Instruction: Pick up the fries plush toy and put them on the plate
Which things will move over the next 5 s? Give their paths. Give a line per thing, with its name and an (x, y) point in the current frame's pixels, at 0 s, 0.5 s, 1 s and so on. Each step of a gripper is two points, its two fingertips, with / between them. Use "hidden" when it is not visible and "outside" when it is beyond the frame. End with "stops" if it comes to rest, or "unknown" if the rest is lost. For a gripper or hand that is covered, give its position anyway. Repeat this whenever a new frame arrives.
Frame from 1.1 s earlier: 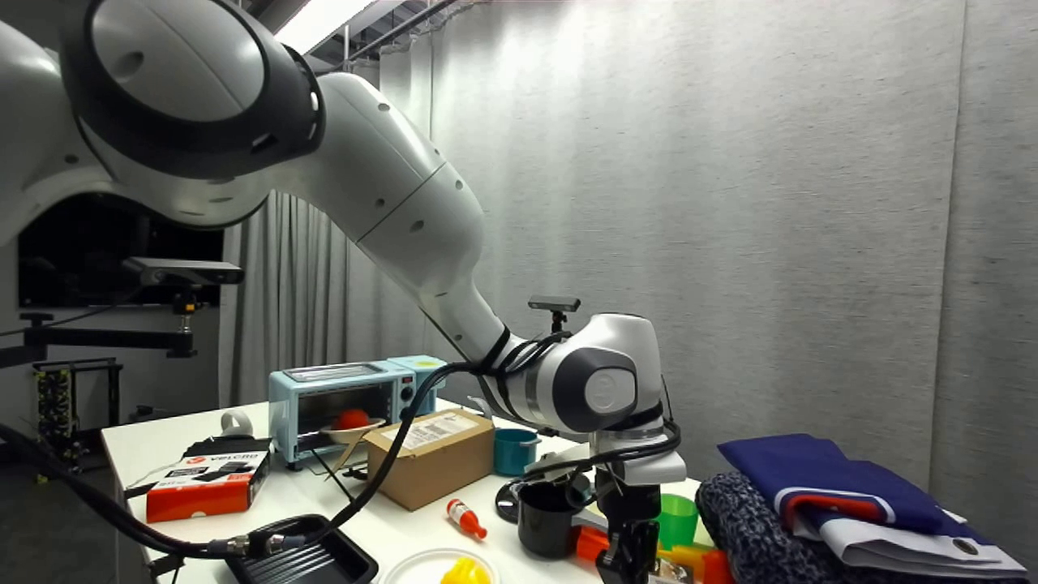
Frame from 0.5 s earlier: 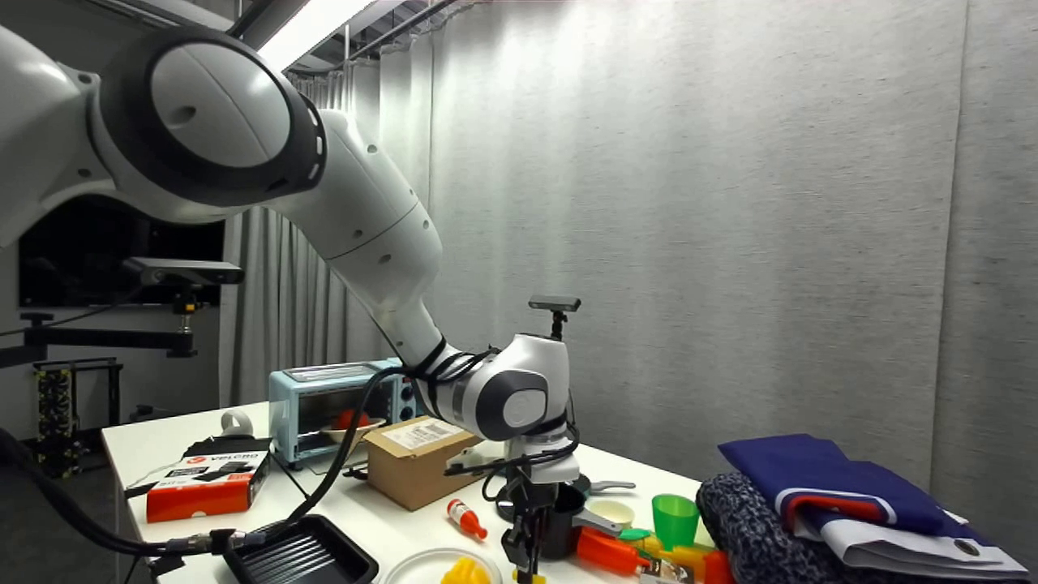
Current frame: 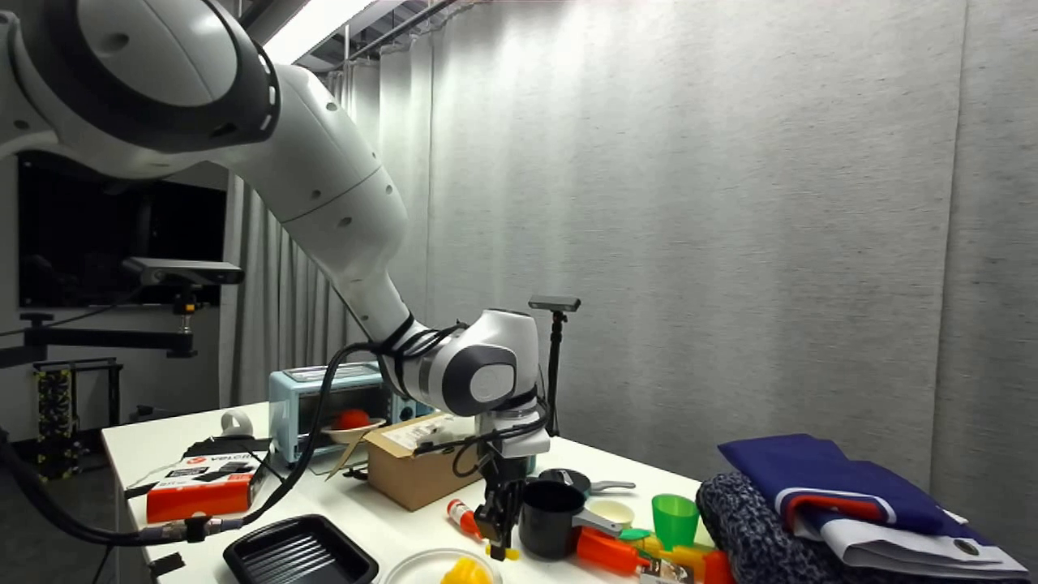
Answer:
yellow plush fry: (501, 550) (448, 568) (439, 576) stops
gripper: (500, 558)/(503, 553) (444, 578)/(447, 572) outside/(453, 565) outside/(507, 551) outside outside outside outside outside outside outside

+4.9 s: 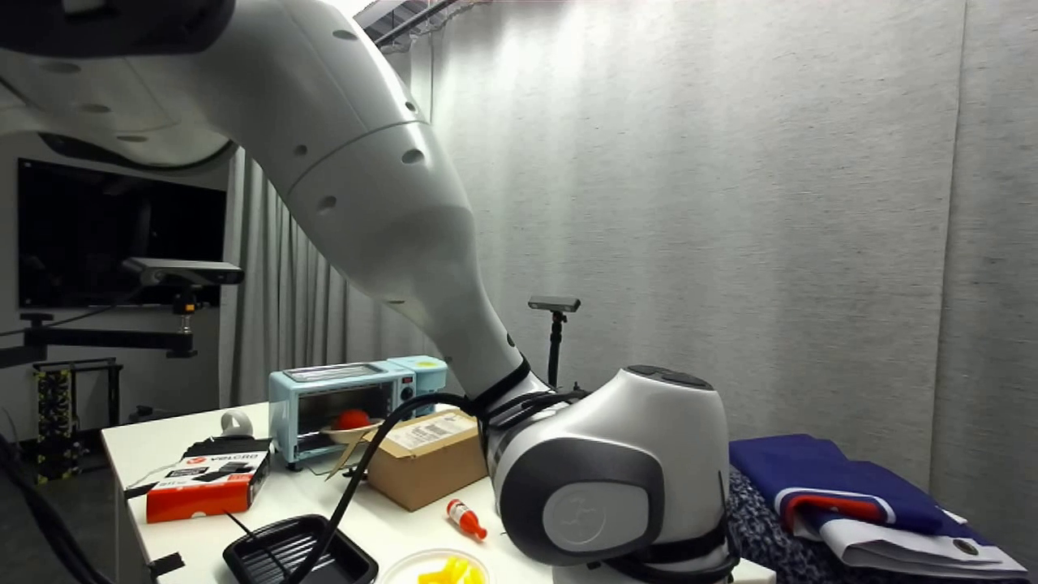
yellow plush fry: hidden hidden hidden hidden hidden hidden hidden hidden (521, 569) (454, 570) (449, 571)
gripper: outside outside outside outside outside outside outside outside outside (448, 573)/(457, 572) (435, 561)/(461, 557)

